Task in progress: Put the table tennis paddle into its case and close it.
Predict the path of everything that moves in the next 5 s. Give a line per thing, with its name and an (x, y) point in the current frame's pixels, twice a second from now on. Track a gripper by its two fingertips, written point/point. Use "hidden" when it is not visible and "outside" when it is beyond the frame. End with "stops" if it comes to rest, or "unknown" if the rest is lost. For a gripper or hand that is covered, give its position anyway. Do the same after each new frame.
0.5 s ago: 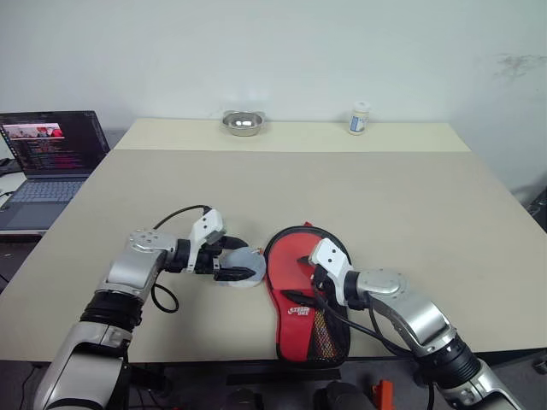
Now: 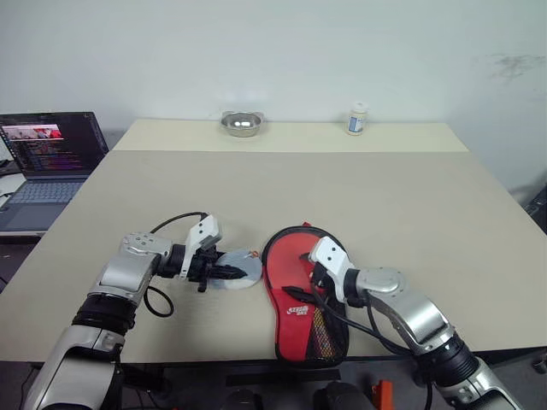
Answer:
blue-grey fluffy pom-pom zipper pull: (238, 269) hidden hidden hidden hidden hidden (379, 232) (381, 249) (385, 244) (380, 247) (380, 248)
left gripper: (248, 274)/(245, 270) (262, 246)/(259, 242) (276, 218)/(272, 215) (291, 199)/(287, 195) (327, 203)/(323, 199) (360, 219)/(358, 214) (376, 242)/(370, 201) (354, 203)/(338, 167) (312, 212)/(300, 183) (338, 259)/(332, 225) (343, 268)/(336, 238)
right gripper: (281, 288)/(299, 256) (281, 289)/(299, 257) (281, 290)/(299, 258) (282, 291)/(300, 259) (283, 291)/(301, 259) (284, 292)/(302, 260) (284, 291)/(302, 260) (282, 291)/(301, 261) (309, 282)/(328, 251) (371, 261)/(396, 233) (368, 252)/(389, 234)

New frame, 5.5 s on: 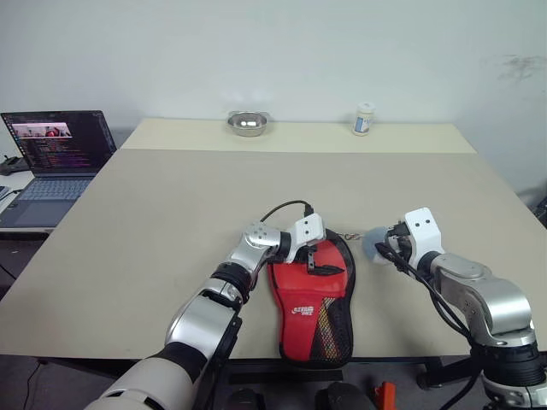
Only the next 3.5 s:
blue-grey fluffy pom-pom zipper pull: (381, 245) (399, 263) (412, 305) (403, 366) (399, 389) (358, 395) (352, 397) (369, 399)
red and black paddle case: (313, 294) (317, 296) (316, 298) (316, 302) (316, 305) (316, 306) (321, 306) (326, 306)
left gripper: (344, 271)/(338, 241) (351, 277)/(343, 247) (344, 281)/(336, 250) (340, 286)/(332, 255) (340, 288)/(332, 257) (340, 289)/(332, 257) (309, 276)/(301, 244) (284, 276)/(277, 243)
right gripper: (375, 245)/(381, 239) (402, 261)/(406, 257) (414, 303)/(419, 299) (404, 366)/(409, 360) (404, 394)/(409, 387) (417, 355)/(427, 319) (398, 299)/(413, 266) (385, 265)/(402, 240)

